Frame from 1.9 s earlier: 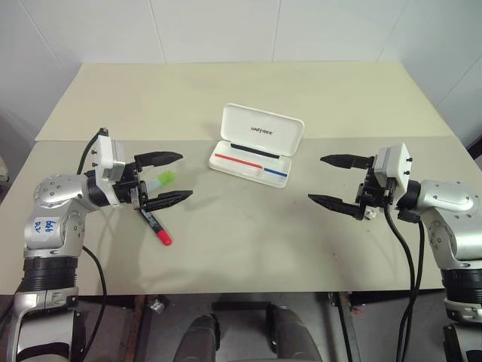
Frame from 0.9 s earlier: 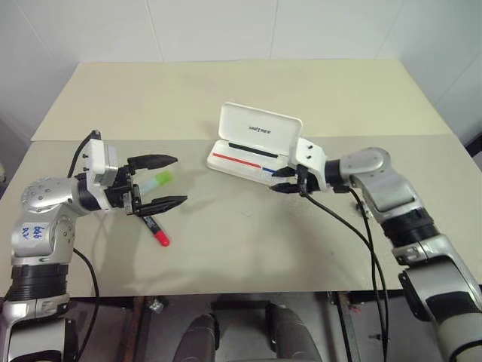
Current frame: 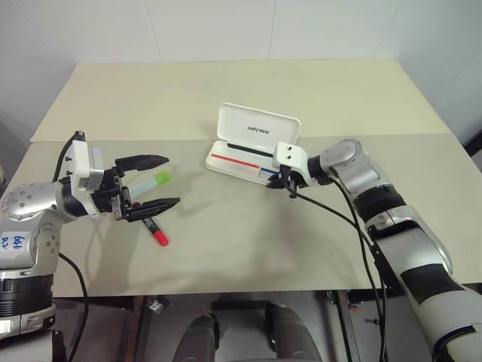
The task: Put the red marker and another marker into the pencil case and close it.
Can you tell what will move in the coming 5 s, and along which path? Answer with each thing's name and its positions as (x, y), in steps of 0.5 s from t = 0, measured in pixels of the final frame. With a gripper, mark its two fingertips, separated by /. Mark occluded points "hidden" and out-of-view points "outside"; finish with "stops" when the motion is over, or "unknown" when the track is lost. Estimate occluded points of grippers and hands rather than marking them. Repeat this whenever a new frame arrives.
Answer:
white pencil case: (255, 145) (250, 151) (264, 187) stops
left gripper: (169, 160)/(180, 199) (174, 158)/(185, 198) (183, 160)/(191, 199) (187, 160)/(195, 199) (183, 162)/(192, 200) (168, 165)/(180, 202) (130, 180)/(161, 194) (134, 198)/(166, 198) (138, 203)/(169, 203) (139, 207)/(167, 209) (136, 213)/(149, 215)
right gripper: (267, 179)/(266, 186) (273, 186)/(271, 192) (291, 222)/(291, 229) (293, 216)/(297, 237) (293, 209)/(299, 241) (284, 191)/(285, 228) (271, 161)/(269, 202) (260, 155)/(259, 197) (262, 153)/(263, 198) (261, 149)/(263, 198) (261, 145)/(261, 195)

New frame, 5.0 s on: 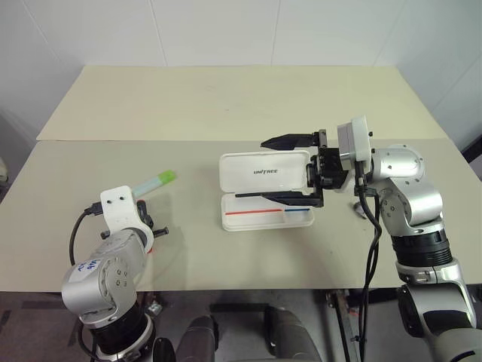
black marker with red cap: (145, 226) (156, 210) (189, 186) (238, 198) (258, 200) stops
left gripper: (136, 213)/(149, 215) (150, 204)/(162, 202) (193, 176)/(202, 185) (244, 190)/(248, 202) (263, 191)/(267, 206) (276, 182)/(280, 209) (289, 173)/(293, 212) (176, 166)/(186, 200) (148, 163)/(160, 191) (144, 172)/(158, 195) (145, 176)/(156, 192)
right gripper: (261, 145)/(261, 195) (264, 144)/(264, 192) (279, 142)/(276, 186) (320, 160)/(311, 196) (322, 169)/(312, 204) (316, 168)/(306, 204) (310, 167)/(300, 204) (291, 154)/(283, 195) (281, 150)/(275, 193) (282, 151)/(277, 197) (287, 152)/(281, 197)

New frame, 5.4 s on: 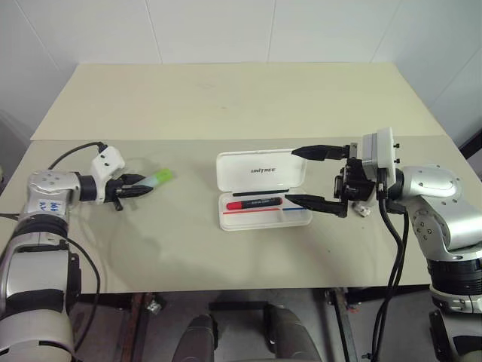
pale highlighter with green cap: (148, 183) (174, 190) (226, 201) (254, 213) (258, 217) stops
small grey and white eraser: (364, 210) (364, 210) hidden hidden hidden hidden (364, 210) (364, 210) (359, 209) (321, 202) (303, 206)
left gripper: (146, 178)/(154, 189) (172, 183)/(176, 198) (222, 195)/(227, 210) (248, 203)/(252, 220) (260, 199)/(263, 224) (268, 193)/(272, 224) (242, 201)/(240, 237) (207, 162)/(208, 201) (211, 153)/(212, 194) (211, 161)/(212, 201) (210, 167)/(213, 207)
right gripper: (291, 152)/(284, 196) (299, 159)/(290, 198) (308, 166)/(297, 203) (315, 167)/(301, 203) (317, 165)/(301, 201) (316, 160)/(300, 197) (343, 178)/(325, 203) (371, 197)/(352, 217) (361, 202)/(352, 212) (322, 196)/(316, 206) (302, 200)/(299, 211)

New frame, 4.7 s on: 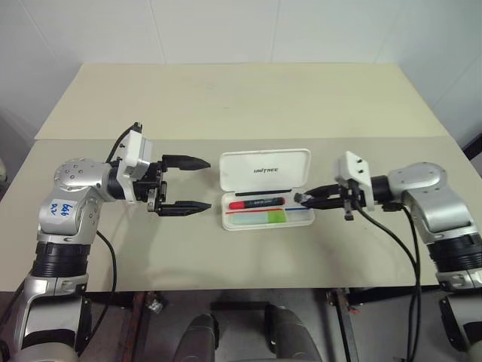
white pencil case: (266, 189) (266, 189) (266, 189) (266, 189) (266, 189) (266, 189) (266, 189) (266, 189) (266, 191) (267, 198) (268, 208)
small grey and white eraser: (305, 200) (301, 210) (296, 213) stops
left gripper: (211, 166)/(212, 205) (210, 167)/(213, 208) (211, 166)/(215, 207) (210, 162)/(213, 203) (191, 168)/(194, 194) (195, 160)/(198, 171) (214, 154)/(215, 160) (225, 152)/(226, 155) (228, 157)/(228, 160) (237, 166)/(237, 169) (253, 201)/(253, 204)
right gripper: (306, 193)/(300, 204) (301, 204)/(298, 214) (289, 199)/(292, 217) (287, 176)/(287, 211) (314, 162)/(306, 198) (321, 157)/(310, 193) (320, 157)/(308, 193) (319, 157)/(306, 193) (319, 160)/(307, 196) (322, 162)/(310, 197) (322, 162)/(309, 197)

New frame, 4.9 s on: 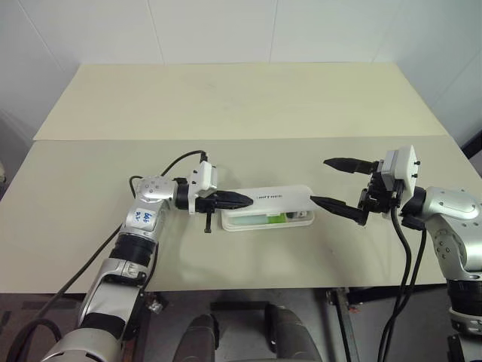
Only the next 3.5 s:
left gripper: (252, 200)/(252, 203) (261, 207)/(261, 210) (252, 191)/(252, 194) (256, 197)/(256, 200) (260, 204)/(260, 207) (266, 209)/(266, 212) (225, 186)/(230, 200) (194, 164)/(206, 189)
right gripper: (323, 162)/(310, 197) (319, 162)/(303, 198) (310, 159)/(296, 195) (310, 160)/(296, 195) (310, 160)/(295, 195) (311, 159)/(296, 194) (315, 155)/(301, 191) (319, 153)/(306, 190)

